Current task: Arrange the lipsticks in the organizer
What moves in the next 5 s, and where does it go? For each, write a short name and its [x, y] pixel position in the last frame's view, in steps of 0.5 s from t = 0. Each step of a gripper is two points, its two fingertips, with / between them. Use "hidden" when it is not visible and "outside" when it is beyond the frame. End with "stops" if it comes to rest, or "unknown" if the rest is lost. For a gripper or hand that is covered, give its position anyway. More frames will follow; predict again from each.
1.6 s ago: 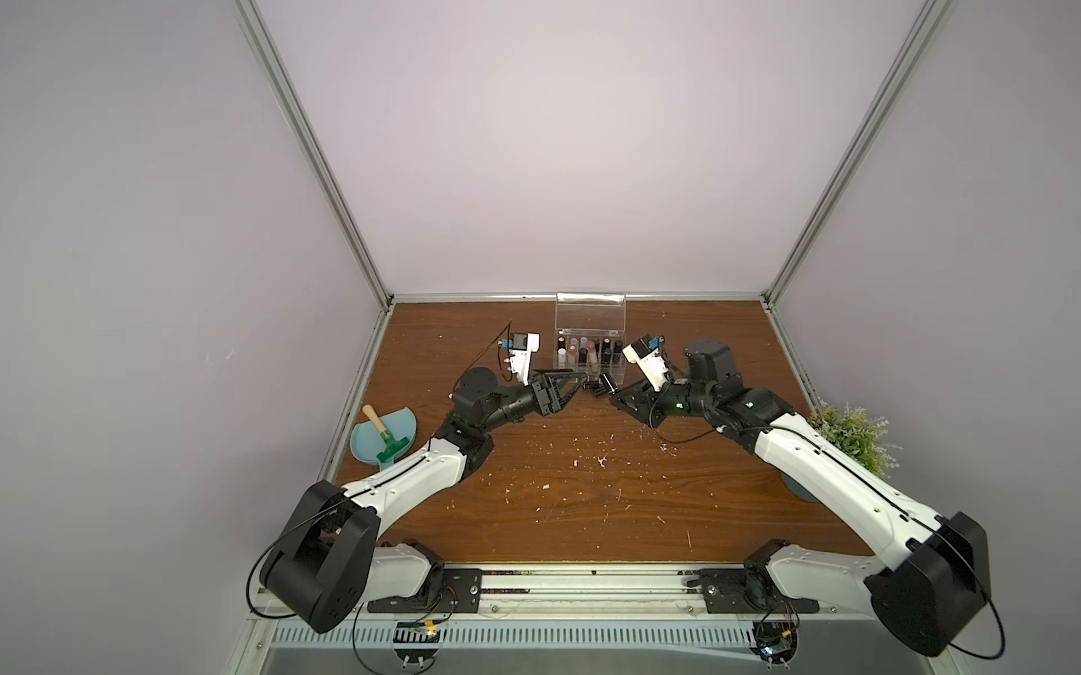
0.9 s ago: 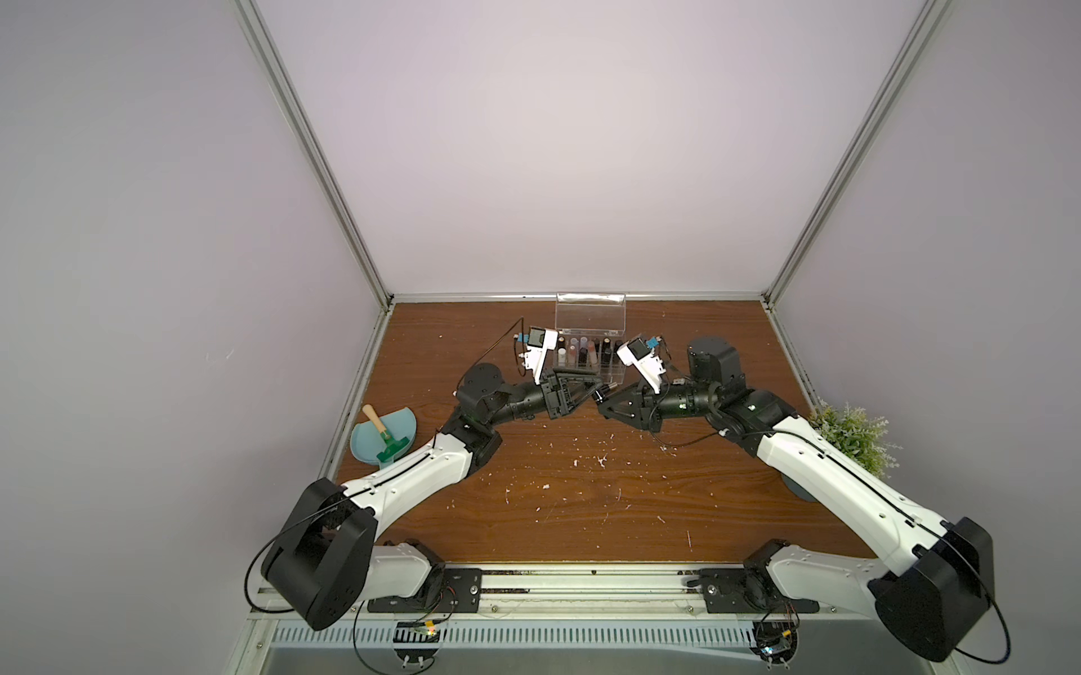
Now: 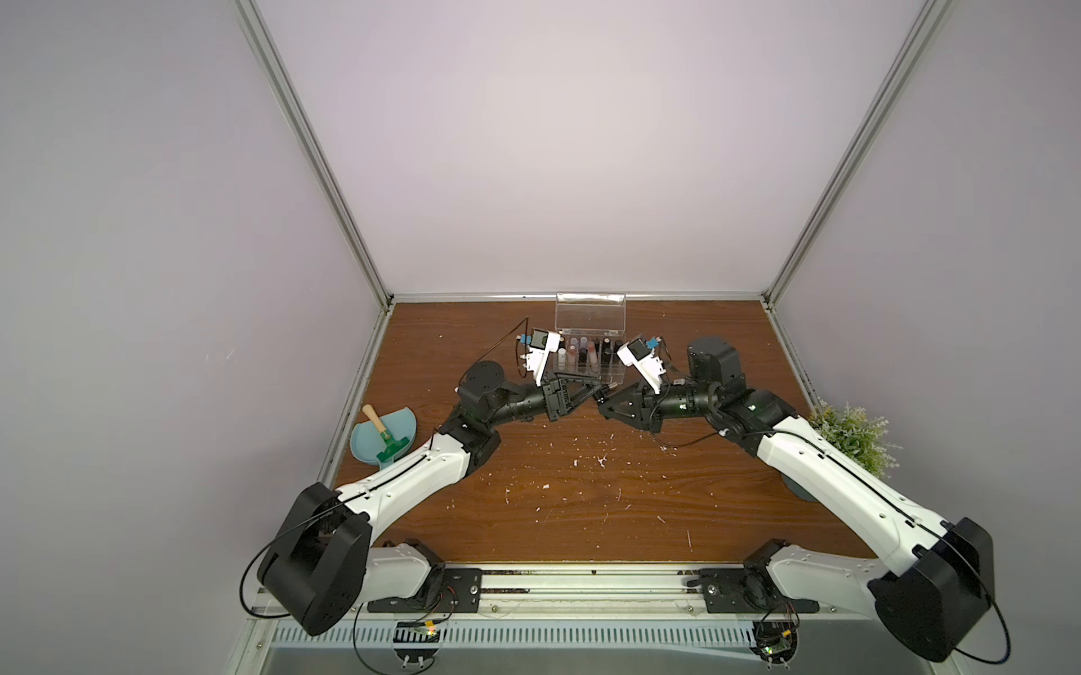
black lipstick with silver band: [598, 395] [605, 364] [610, 346] hidden hidden hidden hidden hidden [616, 353] stops
robot's left gripper: [597, 383]/[599, 386] [599, 370]/[603, 372] [611, 338]/[617, 340] [628, 319]/[635, 323] [624, 326]/[631, 330] [623, 332]/[629, 336] [620, 336]/[628, 340] [614, 334]/[632, 343] [594, 346]/[612, 356] [588, 382]/[606, 394] [598, 383]/[614, 395]
robot's right gripper: [599, 408]/[602, 404] [602, 409]/[612, 394] [665, 369]/[690, 355] [676, 364]/[704, 353] [681, 363]/[710, 353] [682, 365]/[711, 355] [684, 365]/[712, 355] [685, 365]/[713, 356] [662, 380]/[687, 372] stops

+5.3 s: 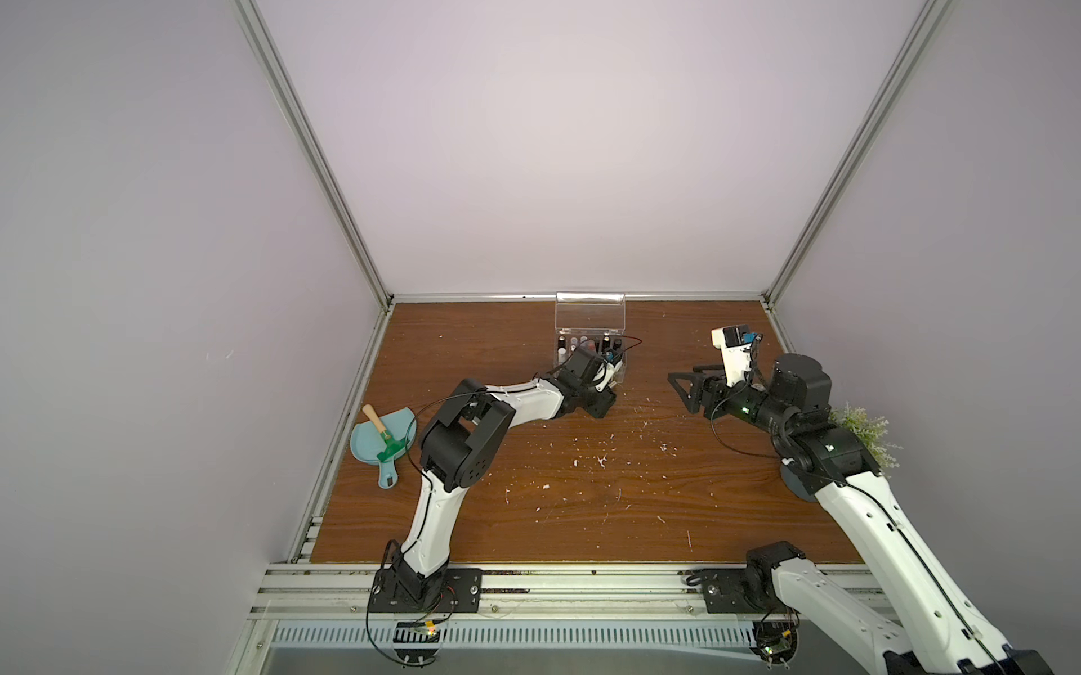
dark lipstick with pale tip: [606, 390] [606, 390] [610, 390] [610, 390] [618, 391] [622, 391] [623, 391] [622, 389] [617, 376] [611, 363] [606, 357]
robot's left gripper: [597, 389]/[614, 401] [597, 394]/[608, 401] [604, 392]/[615, 400] [608, 395]/[613, 399] [613, 398]/[617, 402] [617, 401]/[618, 405] [618, 401]/[619, 405] [619, 402]/[619, 406] [610, 387]/[617, 402] [567, 361]/[592, 373] [549, 361]/[577, 371]
robot's right gripper: [669, 376]/[692, 369] [669, 376]/[691, 369] [669, 376]/[690, 370] [670, 376]/[692, 369] [656, 384]/[675, 375] [642, 394]/[649, 386] [633, 391]/[634, 386] [625, 391]/[625, 389] [625, 381]/[625, 379] [617, 355]/[621, 354] [607, 344]/[612, 343]

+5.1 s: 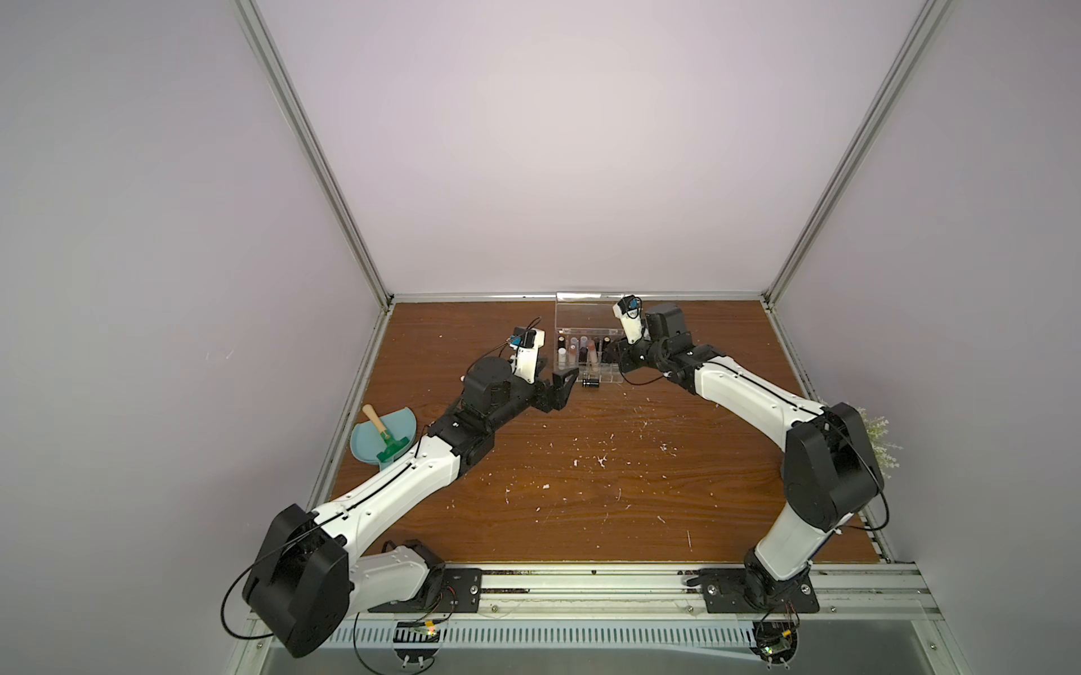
robot's left gripper: [548, 361]/[577, 371] [547, 362]/[576, 372] [547, 362]/[575, 372] [547, 363]/[576, 373] [549, 368]/[577, 378] [556, 390]/[582, 400] [576, 384]/[602, 395] [580, 381]/[606, 392] [584, 379]/[604, 386] [583, 387]/[597, 391] [588, 377]/[601, 379]
robot's right gripper: [608, 346]/[613, 345] [606, 354]/[611, 353] [602, 351]/[608, 349] [604, 357]/[609, 355] [599, 360]/[614, 354] [629, 338]/[652, 331] [648, 361]/[671, 354] [652, 358]/[675, 352] [655, 356]/[677, 350] [655, 356]/[677, 350] [639, 367]/[659, 358]

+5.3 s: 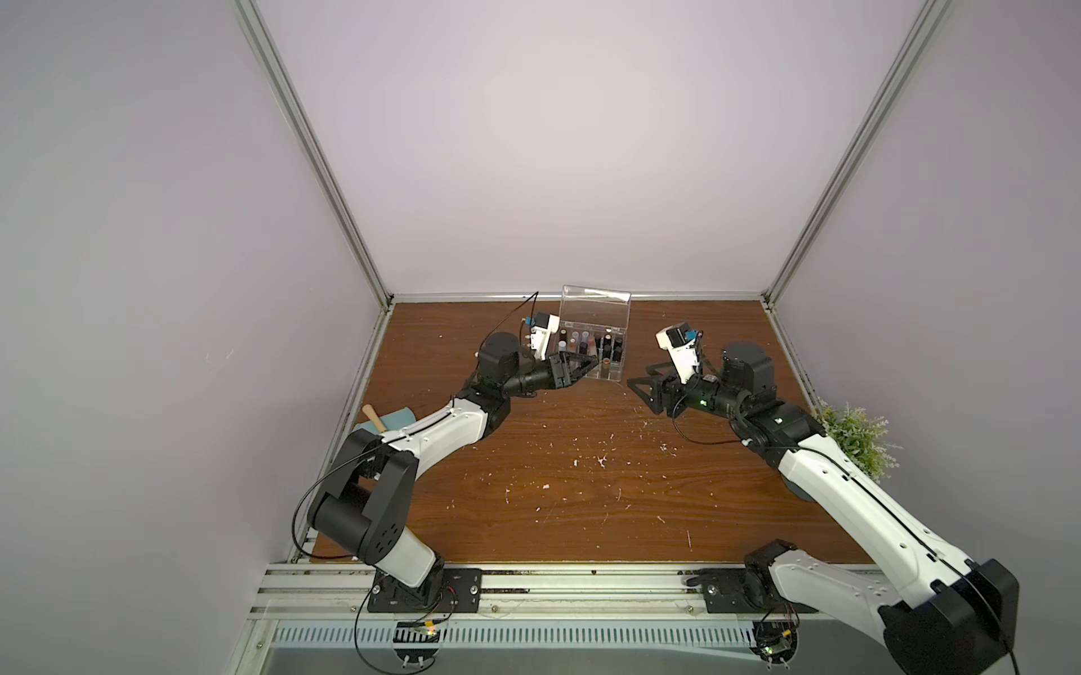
slim dark lipstick: [596, 359] [595, 369] [593, 378] [590, 379] [587, 379] [582, 375] [577, 359] hidden hidden hidden hidden
robot's left gripper: [589, 366]/[596, 364] [592, 380]/[593, 375] [591, 389]/[592, 383] [593, 394]/[593, 388] [593, 395]/[593, 387] [571, 381]/[580, 369] [522, 372]/[552, 368] [508, 372]/[541, 369] stops
robot's right gripper: [627, 382]/[644, 369] [618, 392]/[625, 375] [592, 399]/[595, 385] [584, 395]/[587, 381] [585, 390]/[587, 383] [585, 379]/[588, 373] [572, 359]/[578, 355] [575, 341]/[581, 338] [576, 345]/[582, 342] [576, 352]/[583, 348] [574, 355]/[588, 348]

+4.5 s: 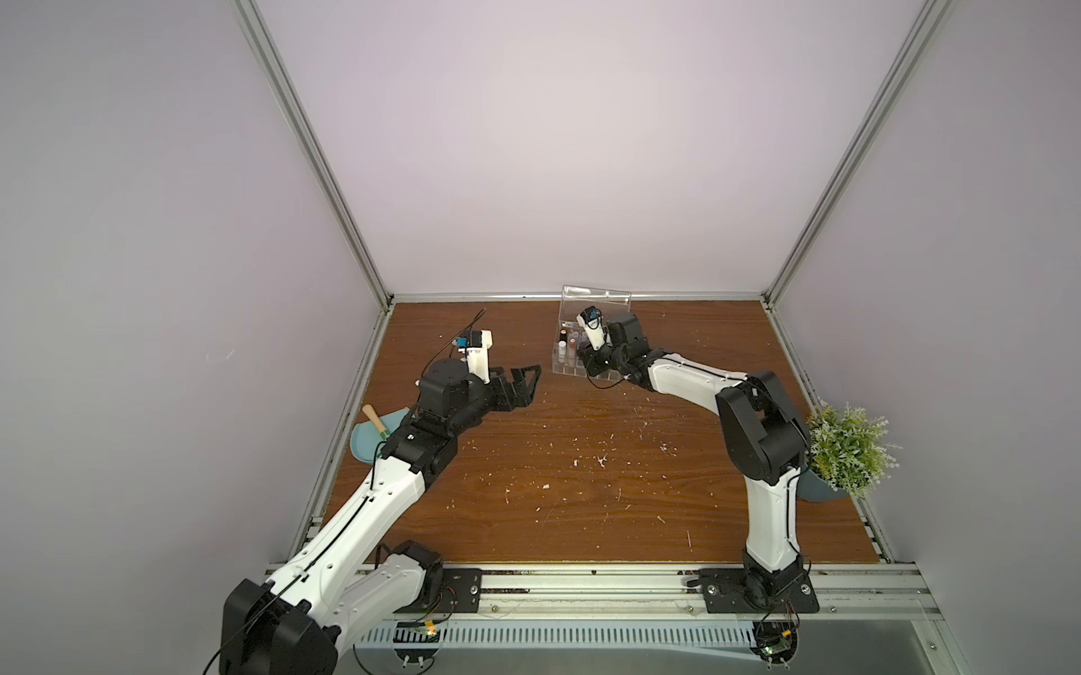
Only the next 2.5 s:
robot's left gripper: [506, 371]/[539, 369] [506, 371]/[539, 369] [486, 373]/[523, 370] [416, 405]/[459, 396] [405, 401]/[449, 394] [405, 397]/[449, 392]
robot's right gripper: [576, 352]/[583, 348] [574, 355]/[588, 348] [602, 346]/[629, 334] [680, 377]/[721, 374] [701, 391]/[741, 394] [700, 397]/[740, 398]

